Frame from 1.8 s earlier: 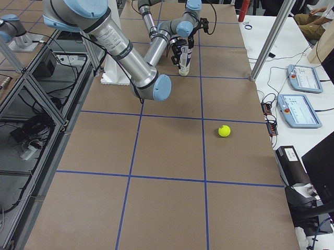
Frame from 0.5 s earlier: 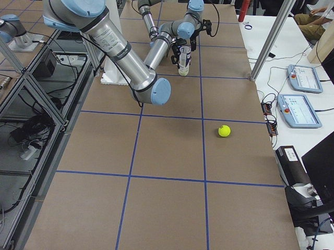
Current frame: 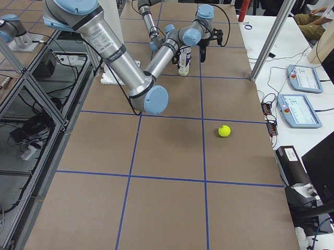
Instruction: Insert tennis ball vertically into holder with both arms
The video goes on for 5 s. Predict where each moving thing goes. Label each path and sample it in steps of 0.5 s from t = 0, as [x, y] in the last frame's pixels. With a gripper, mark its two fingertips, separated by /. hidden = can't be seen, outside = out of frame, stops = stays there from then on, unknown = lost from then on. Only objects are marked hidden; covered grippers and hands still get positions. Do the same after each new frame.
yellow tennis ball: [224, 131] [224, 131] [224, 131] [224, 131] [224, 131] [224, 131] [224, 131] [225, 130] [227, 125] [227, 116] [219, 90]
robot's right gripper: [202, 51]/[203, 62] [216, 79]/[219, 90] [220, 103]/[224, 115] [221, 116]/[227, 127] [223, 122]/[228, 133] [224, 124]/[229, 135] [223, 125]/[228, 136] [222, 125]/[228, 135] [224, 126]/[228, 134] [230, 112]/[234, 120] [228, 76]/[230, 85]

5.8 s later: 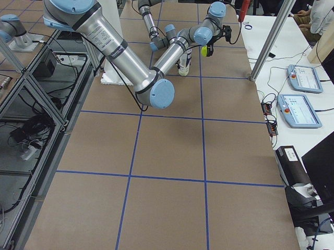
yellow tennis ball: [206, 51] [200, 47] [193, 43] [190, 45] [188, 48] [186, 51] [186, 57] [186, 63] stops
robot's left gripper: [190, 66]/[180, 69] [190, 66]/[180, 69] [190, 66]/[180, 69] [190, 66]/[180, 69] [190, 66]/[180, 69] [190, 65]/[180, 69] [191, 65]/[181, 68] [191, 63]/[181, 66] [192, 55]/[183, 58] [194, 49]/[184, 52] [206, 32]/[197, 35]
robot's right gripper: [207, 48]/[208, 56] [200, 41]/[200, 49] [195, 40]/[195, 48] [191, 41]/[192, 49] [189, 41]/[190, 48] [189, 39]/[189, 49] [188, 35]/[188, 46] [187, 35]/[187, 46] [187, 37]/[187, 48] [189, 41]/[189, 52] [199, 55]/[198, 67]

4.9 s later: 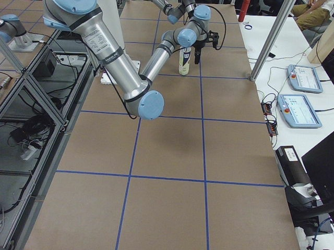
robot's left gripper: [204, 34]/[195, 37] [213, 20]/[207, 23] [210, 20]/[205, 24] [210, 9]/[207, 14] [208, 1]/[205, 6] [202, 0]/[199, 5] outside/[197, 3] outside outside stops
robot's right gripper: [197, 53]/[197, 64] [206, 83]/[207, 95] [211, 113]/[215, 127] [207, 132]/[211, 146] [206, 139]/[209, 154] [206, 145]/[208, 162] [199, 154]/[199, 173] [192, 159]/[191, 178] [192, 164]/[191, 183] [189, 164]/[187, 184] [190, 164]/[188, 184]

